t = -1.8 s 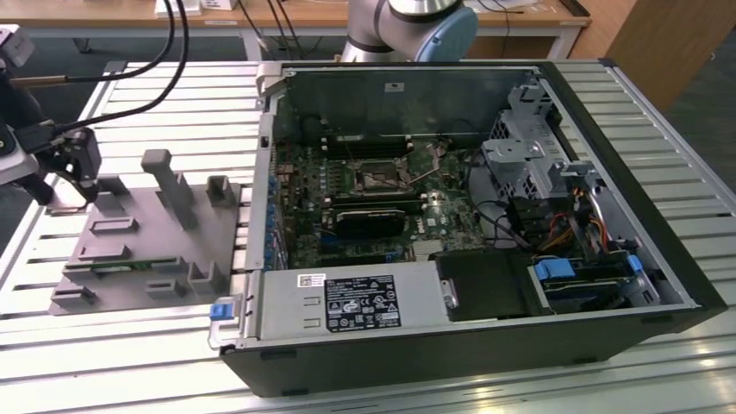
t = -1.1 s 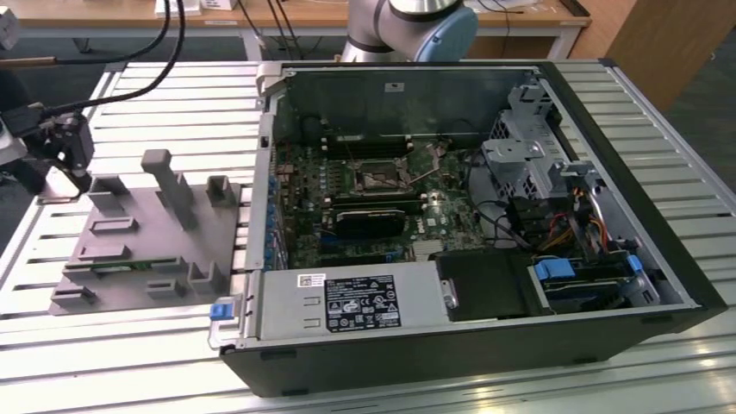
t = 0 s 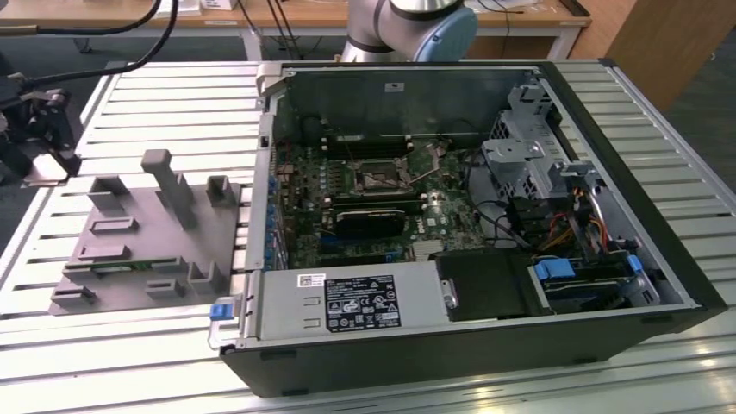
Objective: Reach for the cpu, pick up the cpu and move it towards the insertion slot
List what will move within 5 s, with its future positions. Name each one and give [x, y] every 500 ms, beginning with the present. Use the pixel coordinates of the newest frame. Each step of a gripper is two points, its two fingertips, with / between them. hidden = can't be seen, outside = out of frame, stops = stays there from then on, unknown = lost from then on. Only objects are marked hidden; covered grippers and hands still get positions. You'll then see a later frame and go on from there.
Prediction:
square silver cpu: [45, 170] [39, 163] [33, 155] [28, 146] [22, 138] [15, 130] [9, 121] [2, 110] [0, 101] [2, 100] [7, 99]
gripper: [73, 170]/[32, 172] [68, 162]/[26, 164] [63, 155]/[20, 156] [57, 146]/[14, 148] [52, 138]/[8, 140] [47, 130]/[1, 132] [40, 120]/outside [32, 109]/outside [25, 100]/outside [30, 100]/outside [37, 99]/outside

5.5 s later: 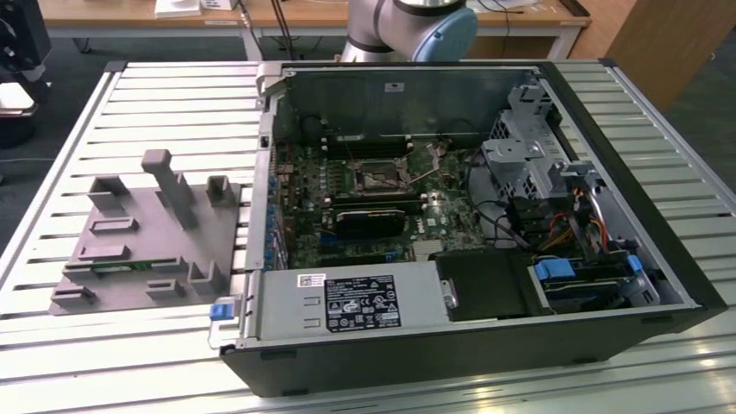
square silver cpu: [13, 99] [20, 99] [30, 99] [44, 99] [58, 98] [73, 98] [87, 98] [102, 97] [117, 97] [133, 96] [149, 96]
gripper: [42, 99]/outside [49, 99]/[1, 101] [62, 99]/[14, 100] [76, 99]/[28, 100] [90, 98]/[43, 100] [105, 98]/[58, 99] [118, 98]/[71, 99] [132, 97]/[85, 99] [146, 97]/[100, 98] [162, 97]/[116, 98] [177, 96]/[132, 97]

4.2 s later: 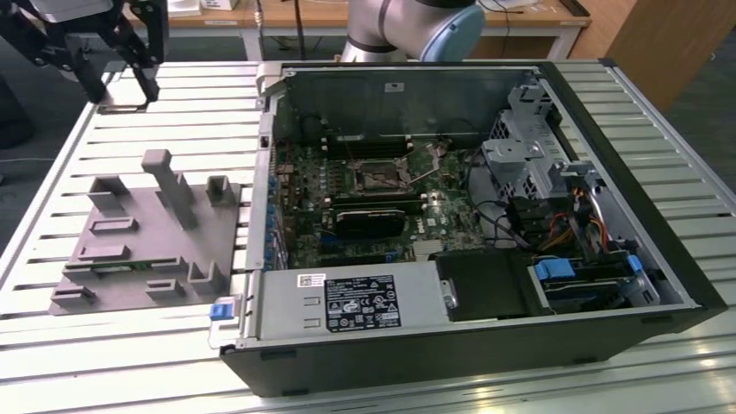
square silver cpu: [123, 97] [139, 96] [155, 96] [171, 95] [187, 95] [204, 94] [221, 94] [239, 93] [257, 91] [275, 90] [288, 87]
gripper: [152, 97]/[106, 98] [168, 96]/[122, 98] [183, 96]/[138, 97] [199, 96]/[154, 97] [215, 95]/[171, 96] [231, 95]/[187, 96] [247, 94]/[204, 96] [265, 94]/[222, 95] [281, 93]/[238, 95] [296, 92]/[254, 93] [311, 89]/[270, 90]

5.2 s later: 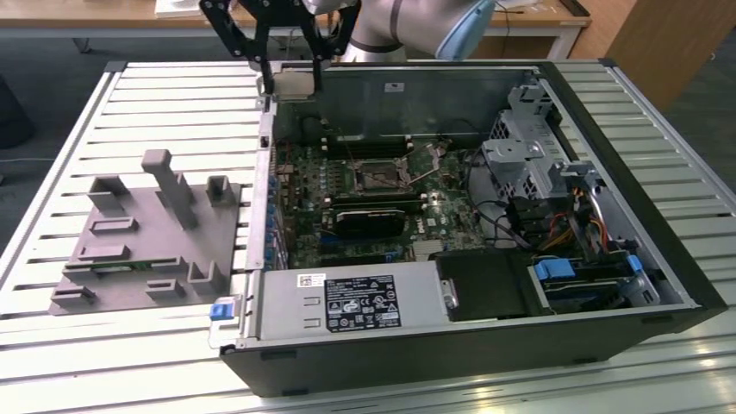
square silver cpu: [293, 86] [304, 82] [315, 78] [325, 73] [334, 70] [342, 68] [355, 67] [368, 67] [378, 66] [384, 64] [388, 63]
gripper: [316, 87]/[275, 89] [328, 83]/[287, 84] [335, 78]/[296, 79] [345, 74]/[306, 75] [353, 71]/[315, 72] [361, 69]/[323, 70] [371, 68]/[333, 69] [386, 68]/[349, 69] [398, 68]/[361, 68] [402, 67]/[365, 68] [408, 66]/[372, 67]

